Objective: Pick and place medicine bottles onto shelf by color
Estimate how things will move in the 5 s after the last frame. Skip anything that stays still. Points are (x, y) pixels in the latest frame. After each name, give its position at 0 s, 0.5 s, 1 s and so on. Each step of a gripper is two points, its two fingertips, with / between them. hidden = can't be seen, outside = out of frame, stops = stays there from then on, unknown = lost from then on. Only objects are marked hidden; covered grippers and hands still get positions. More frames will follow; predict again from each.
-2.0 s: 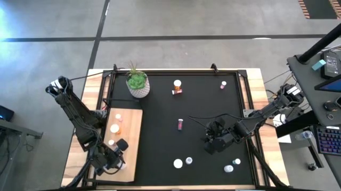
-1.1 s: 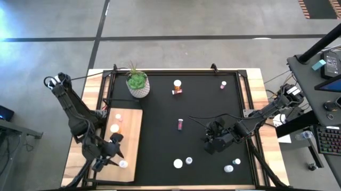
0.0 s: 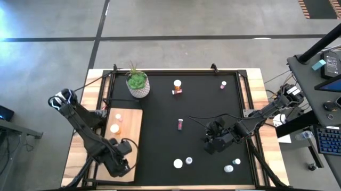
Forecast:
white medicine bottle: hidden hidden hidden (121, 164) hidden hidden (110, 163) stops
left gripper: (127, 162)/(120, 168) (127, 162)/(120, 168) (126, 162)/(120, 168) (123, 162)/(117, 168) (118, 162)/(111, 167) (114, 162)/(107, 166) (114, 161)/(106, 166) (115, 160)/(105, 167) (116, 155)/(107, 161) (142, 133)/(141, 142) (161, 119)/(164, 128)

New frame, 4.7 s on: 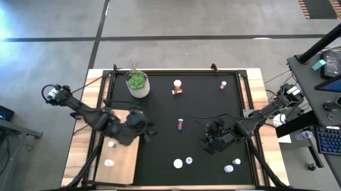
left gripper: (155, 124)/(158, 133) (165, 116)/(168, 125) (170, 107)/(174, 115) (170, 96)/(173, 105) (168, 87)/(171, 97) (168, 78)/(172, 86) (167, 70)/(172, 78) (166, 66)/(170, 75) (165, 64)/(170, 72) stops
right gripper: (201, 139)/(206, 130) (194, 140)/(197, 131) (187, 132)/(191, 124) (185, 113)/(190, 108) (192, 100)/(199, 95) (205, 94)/(213, 89) (213, 91)/(222, 85) (216, 91)/(225, 86) stops

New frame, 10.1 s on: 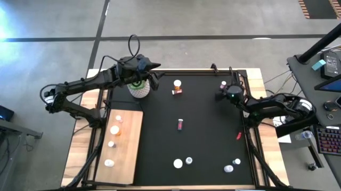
pink bottle with white cap: (223, 85) (223, 85) (223, 85) (223, 85) (223, 85) (222, 85) (211, 86) (198, 93) (185, 102) (180, 105) (180, 103)
left gripper: (161, 64)/(166, 73) (161, 63)/(165, 72) (161, 63)/(165, 71) (160, 62)/(166, 69) (160, 62)/(166, 69) (161, 63)/(166, 70) (163, 68)/(167, 76) (170, 81)/(172, 91) (178, 97)/(178, 106) (181, 101)/(180, 110) (181, 100)/(180, 108)
right gripper: (218, 86)/(228, 86) (219, 85)/(228, 86) (219, 85)/(227, 86) (220, 85)/(226, 86) (221, 85)/(226, 86) (219, 85)/(225, 85) (208, 88)/(213, 86) (195, 96)/(200, 92) (183, 106)/(186, 101) (179, 109)/(181, 103) (179, 107)/(181, 101)

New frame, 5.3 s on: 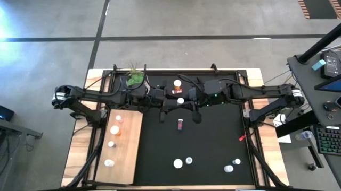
pink bottle with white cap: (181, 102) (181, 102) (181, 100) (180, 98) (181, 98) (182, 98) (184, 98) (183, 97) (184, 95) (193, 98) (191, 104)
left gripper: (181, 99)/(180, 107) (181, 100)/(181, 105) (181, 98)/(181, 103) (180, 95)/(181, 101) (180, 95)/(181, 101) (181, 95)/(182, 101) (183, 95)/(184, 101) (183, 94)/(184, 100) (184, 92)/(185, 101) (188, 93)/(188, 104) (188, 99)/(187, 109)
right gripper: (180, 106)/(181, 100) (180, 106)/(182, 99) (185, 107)/(186, 98) (186, 106)/(185, 97) (185, 103)/(182, 94) (185, 103)/(183, 94) (185, 103)/(185, 95) (184, 102)/(185, 97) (185, 101)/(186, 96) (195, 103)/(196, 99) (193, 108)/(194, 104)

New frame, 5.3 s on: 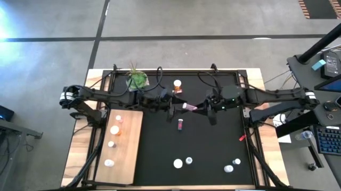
pink bottle with white cap: (190, 107) (187, 107) (188, 107) (188, 108) (177, 118) hidden (138, 129) (135, 128) (129, 127) stops
left gripper: (188, 102)/(187, 111) (187, 103)/(186, 111) (186, 104)/(185, 110) (186, 104)/(184, 110) (176, 115)/(173, 120) (151, 125)/(147, 128) (142, 128)/(137, 132) (139, 128)/(134, 131) (133, 126)/(128, 129) stops
right gripper: (192, 111)/(193, 107) (190, 111)/(191, 107) (190, 112)/(191, 107) (190, 113)/(192, 107) (201, 109)/(202, 101) stops

